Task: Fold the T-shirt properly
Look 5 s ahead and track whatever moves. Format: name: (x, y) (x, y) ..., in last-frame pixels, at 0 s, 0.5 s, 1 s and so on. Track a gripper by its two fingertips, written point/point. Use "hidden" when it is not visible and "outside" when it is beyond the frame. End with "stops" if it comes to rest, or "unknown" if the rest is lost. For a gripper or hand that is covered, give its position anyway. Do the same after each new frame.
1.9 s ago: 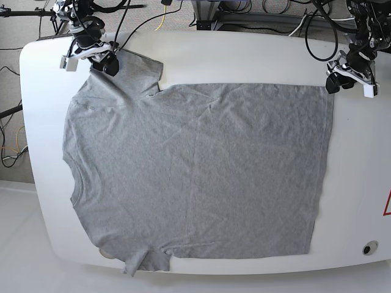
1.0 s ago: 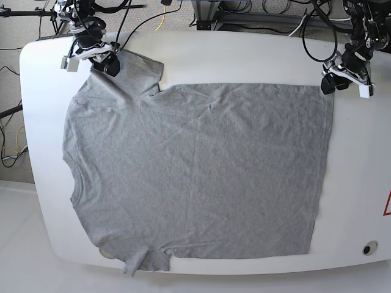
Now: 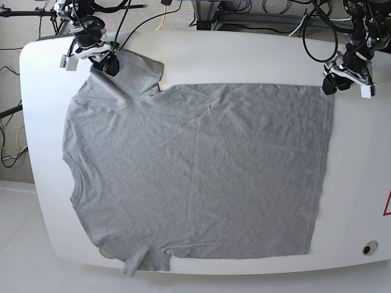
robot's left gripper: (342, 92)/(330, 95) (339, 94)/(327, 97) (335, 94)/(324, 97) (336, 96)/(325, 99) (336, 96)/(324, 99) (336, 97)/(325, 100) (338, 99)/(326, 102) (337, 98)/(326, 102) (344, 97)/(332, 101) stops
robot's right gripper: (114, 74)/(104, 69) (105, 69)/(97, 64) (110, 68)/(101, 63) stops

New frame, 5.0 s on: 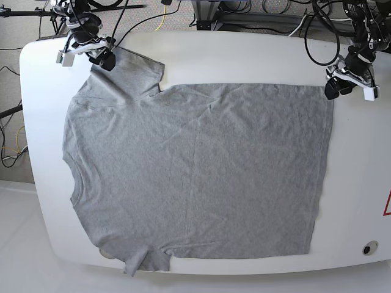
robot's left gripper: (344, 96)/(333, 100) (342, 98)/(331, 102) (342, 98)/(330, 102) (342, 98)/(330, 102) (342, 98)/(331, 102) (340, 97)/(329, 100) (338, 96)/(326, 100) (336, 93)/(325, 97) (363, 98)/(351, 103) (371, 92)/(360, 97) (371, 92)/(359, 97)
robot's right gripper: (110, 70)/(101, 65) (111, 69)/(102, 64) (112, 68)/(102, 63) (112, 69)/(102, 64) (112, 69)/(102, 64) (112, 68)/(102, 63) (113, 67)/(104, 63) (129, 68)/(119, 65) (105, 78)/(95, 74) (97, 64)/(87, 58) (118, 74)/(106, 68)

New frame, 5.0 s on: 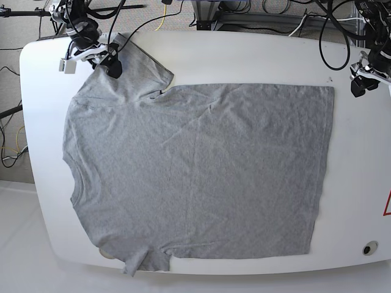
grey T-shirt: (193, 167) (193, 167) (193, 167) (193, 167) (193, 167) (193, 167) (196, 165) (197, 164) (197, 155) (196, 157) (195, 163)
robot's left gripper: (371, 92)/(359, 97) (370, 92)/(359, 97) (355, 101)/(343, 105) (349, 94)/(334, 100) (340, 101)/(326, 106) (325, 101)/(310, 105) (324, 93)/(323, 93) (327, 93)/(327, 93) (329, 85)/(329, 85) (330, 83)/(329, 83) (335, 116)/(334, 116)
robot's right gripper: (118, 74)/(106, 68) (124, 69)/(124, 69) (123, 70)/(123, 70) (123, 70)/(123, 70) (123, 70)/(123, 70) (123, 70)/(123, 70) (123, 70)/(123, 70) (123, 70)/(123, 70) (122, 55)/(121, 55) (119, 59)/(119, 59) (116, 93)/(116, 93)

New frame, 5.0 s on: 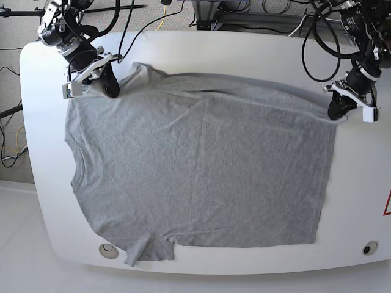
grey T-shirt: (195, 163) (194, 178) (194, 181) (194, 183) stops
robot's left gripper: (335, 116)/(334, 116) (342, 149)/(342, 149) (339, 160)/(339, 160) (341, 153)/(340, 153) (342, 161)/(342, 161) (327, 169)/(327, 169) (325, 170)/(325, 170) (335, 169)/(335, 169) (332, 174)/(332, 174) (343, 173)/(321, 176) (357, 173)/(335, 177)
robot's right gripper: (116, 93)/(116, 93) (113, 127)/(113, 127) (128, 143)/(128, 143) (120, 153)/(120, 153) (114, 155)/(114, 155) (115, 164)/(115, 164) (128, 170)/(128, 170) (127, 166)/(127, 166) (125, 167)/(124, 167) (134, 164)/(105, 172) (116, 166)/(87, 175)

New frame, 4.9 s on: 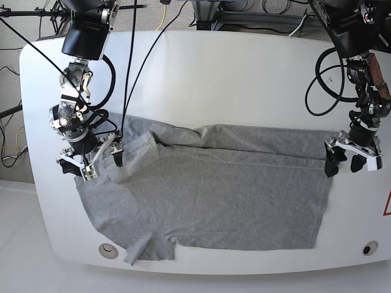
grey T-shirt: (195, 186) (195, 186) (195, 186) (195, 186) (195, 186) (195, 186) (195, 186) (195, 185) (195, 182) (198, 171) (201, 157)
robot's left gripper: (351, 173)/(329, 177) (365, 153)/(343, 157) (366, 141)/(343, 145) (366, 143)/(343, 147) (363, 146)/(338, 148) (352, 144)/(328, 146) (347, 145)/(324, 148) (343, 146)/(322, 148) (330, 144)/(329, 144) (334, 129)/(333, 129) (337, 105)/(336, 104)
robot's right gripper: (120, 167)/(91, 176) (98, 145)/(68, 150) (91, 133)/(62, 136) (97, 130)/(68, 132) (98, 131)/(69, 133) (102, 129)/(73, 130) (103, 132)/(76, 133) (96, 130)/(86, 131) (92, 126)/(89, 126) (92, 114)/(88, 114) (91, 100)/(88, 100)

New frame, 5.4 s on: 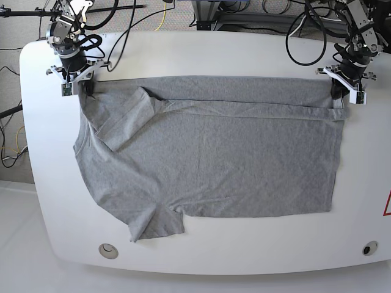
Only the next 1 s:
grey T-shirt: (201, 148) (203, 141) (205, 135)
robot's left gripper: (338, 98)/(337, 98) (343, 90)/(342, 90) (349, 82)/(348, 82)
robot's right gripper: (90, 90)/(87, 90) (89, 78)/(86, 78) (93, 76)/(89, 76)

